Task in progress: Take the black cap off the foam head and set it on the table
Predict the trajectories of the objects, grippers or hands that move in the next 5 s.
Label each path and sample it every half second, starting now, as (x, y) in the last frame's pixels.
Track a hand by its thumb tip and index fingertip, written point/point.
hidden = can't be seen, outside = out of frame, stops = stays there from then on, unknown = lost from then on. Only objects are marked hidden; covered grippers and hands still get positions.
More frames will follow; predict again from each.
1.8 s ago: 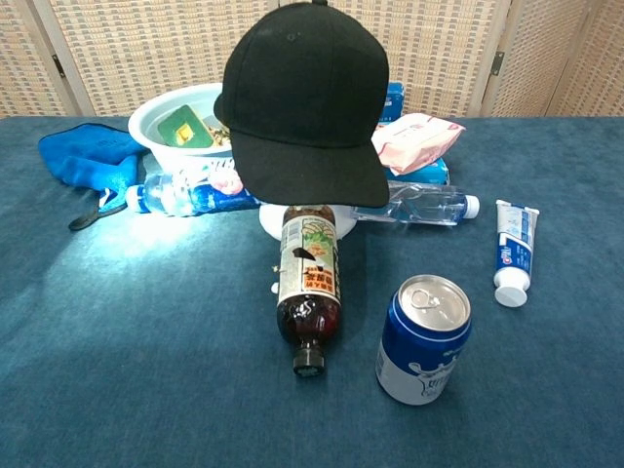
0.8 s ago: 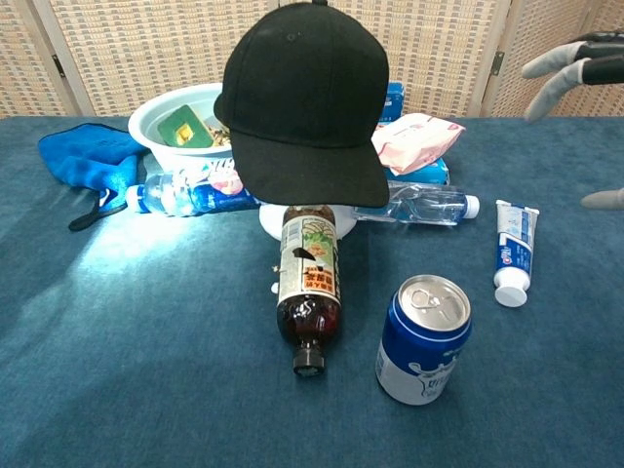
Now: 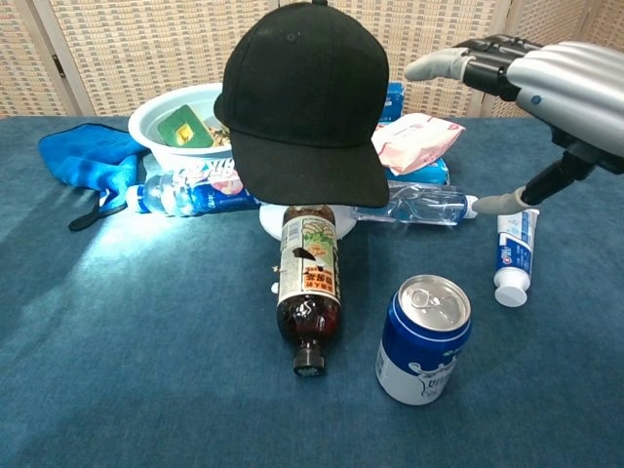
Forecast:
black baseball cap: (305, 103) (305, 103) (307, 104) (308, 103) (308, 95) (308, 70) (303, 46) (300, 34) (296, 24) (294, 14) (300, 5)
five-fingered robot hand: (475, 206)/(407, 74) (425, 214)/(344, 87) (376, 227)/(286, 106) (359, 216)/(272, 94) (353, 178)/(305, 126) (340, 116)/(320, 97) (328, 53)/(313, 39) (323, 14)/(314, 0) outside outside outside

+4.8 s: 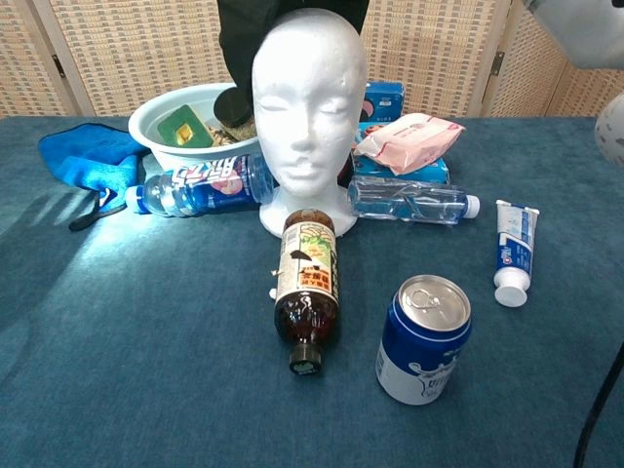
black baseball cap: (293, 8) (312, 2) (402, 15) (435, 38) (429, 59) (453, 100) (469, 123) (487, 139) (492, 160) (490, 170) (490, 170)
five-fingered robot hand: outside outside outside outside outside (509, 28)/(498, 25) (547, 95)/(524, 67) (574, 162)/(521, 82) (607, 221)/(526, 125) (622, 222)/(545, 125) outside

